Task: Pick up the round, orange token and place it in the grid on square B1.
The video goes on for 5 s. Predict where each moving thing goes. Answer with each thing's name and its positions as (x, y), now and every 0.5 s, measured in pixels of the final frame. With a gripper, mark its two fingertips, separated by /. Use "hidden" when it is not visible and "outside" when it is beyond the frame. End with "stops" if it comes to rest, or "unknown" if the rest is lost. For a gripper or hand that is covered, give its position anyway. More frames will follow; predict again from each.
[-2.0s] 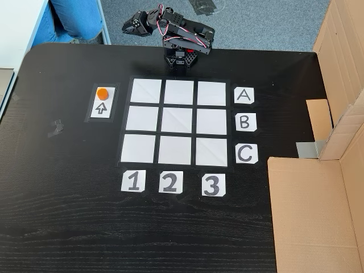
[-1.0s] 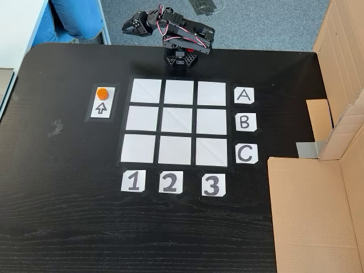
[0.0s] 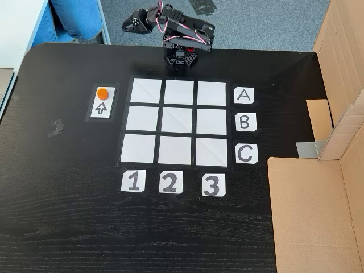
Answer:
gripper: (123, 30)/(123, 30) (118, 26)/(118, 26) (116, 34)/(116, 34) (118, 45)/(116, 34) (116, 52)/(112, 38) (109, 61)/(104, 47) (110, 76)/(101, 61) (112, 79)/(98, 59) (111, 85)/(96, 64) (111, 89)/(96, 69) (110, 91)/(95, 71)

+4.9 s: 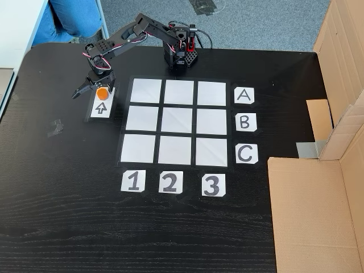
round orange token: (102, 94) (98, 88) (95, 83) (105, 86) (119, 91) (133, 96) (136, 100) (138, 105) (141, 110) stops
gripper: (110, 91)/(95, 71) (111, 95)/(108, 90) (106, 91)/(103, 86) (101, 72)/(97, 68) (133, 81)/(127, 78) (140, 96)/(134, 94) (144, 107)/(138, 105) (151, 111)/(145, 109) (148, 110)/(143, 107) (149, 108)/(128, 96) (142, 96)/(120, 82)

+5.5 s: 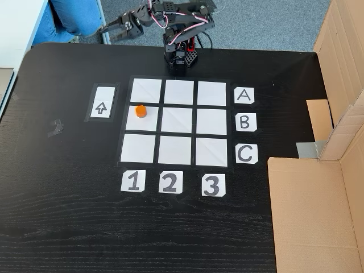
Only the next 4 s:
gripper: (110, 46)/(108, 37) (123, 31)/(123, 31) stops

